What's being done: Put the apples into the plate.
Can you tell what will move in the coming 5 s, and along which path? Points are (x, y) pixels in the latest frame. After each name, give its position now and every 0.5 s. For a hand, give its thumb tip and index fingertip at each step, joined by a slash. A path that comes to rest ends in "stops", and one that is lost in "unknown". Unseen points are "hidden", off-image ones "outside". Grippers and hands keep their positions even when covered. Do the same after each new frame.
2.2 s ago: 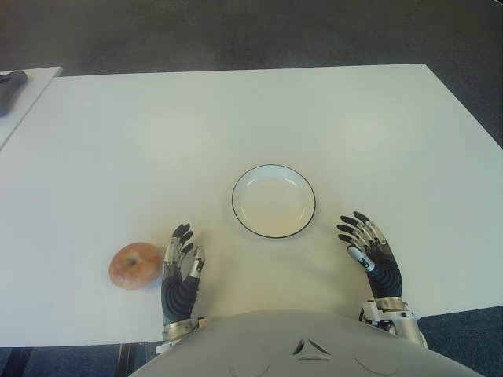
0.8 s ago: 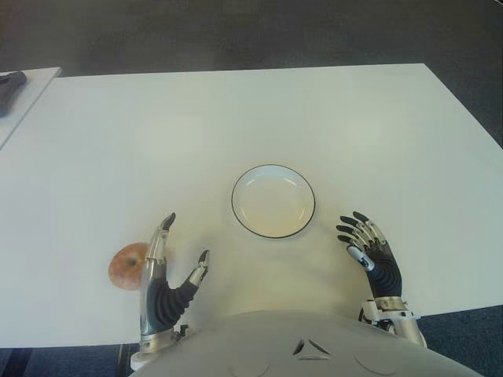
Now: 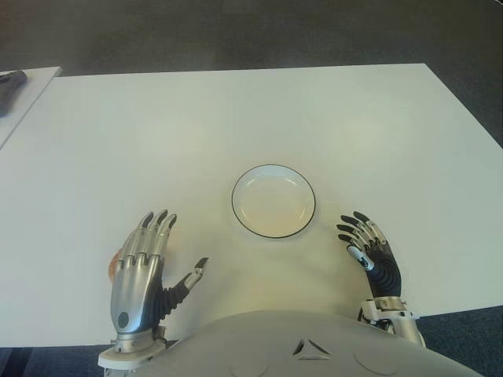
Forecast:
left robot hand: (207, 258)/(175, 215) (183, 258)/(159, 217) (172, 261)/(149, 220) (171, 258)/(148, 219) (173, 260)/(152, 221) (176, 261)/(153, 222) (178, 261)/(153, 221) (179, 261)/(154, 225) (181, 262)/(156, 231) (183, 263)/(158, 234) (183, 263)/(160, 233)

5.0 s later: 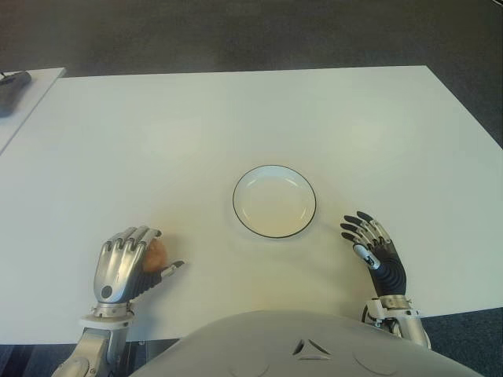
red apple: (141, 260) (152, 236) (162, 211) (178, 191) (216, 186) (250, 184) (267, 187) (282, 190) (283, 192) stops
left robot hand: (183, 263)/(160, 233) (193, 243)/(171, 211) (203, 223)/(182, 188) (217, 206)/(198, 170) (250, 203)/(236, 168) (279, 203)/(270, 168) (295, 207)/(287, 173) (310, 210)/(303, 177) (311, 211)/(303, 179) (312, 213)/(304, 181) (313, 215)/(305, 183)

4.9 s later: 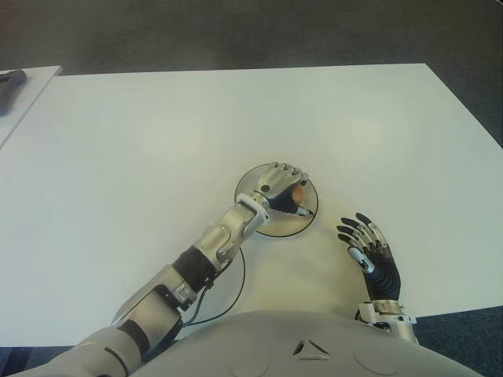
left robot hand: (313, 214)/(305, 183) (312, 216)/(304, 185) (310, 221)/(310, 177) (312, 221)/(310, 172) (310, 218)/(309, 166) (309, 212)/(307, 158) (288, 203)/(282, 146) (262, 210)/(244, 160) (232, 218)/(205, 174) (211, 234)/(185, 199) (202, 242)/(181, 218)

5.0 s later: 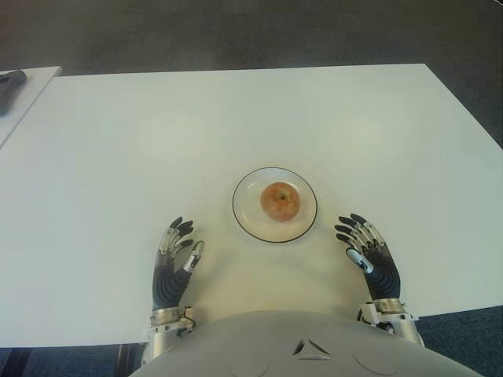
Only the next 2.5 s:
left robot hand: (202, 242)/(181, 218) (204, 248)/(187, 225) (204, 254)/(186, 230) (206, 260)/(186, 235) (204, 263)/(186, 239) (203, 265)/(186, 242)

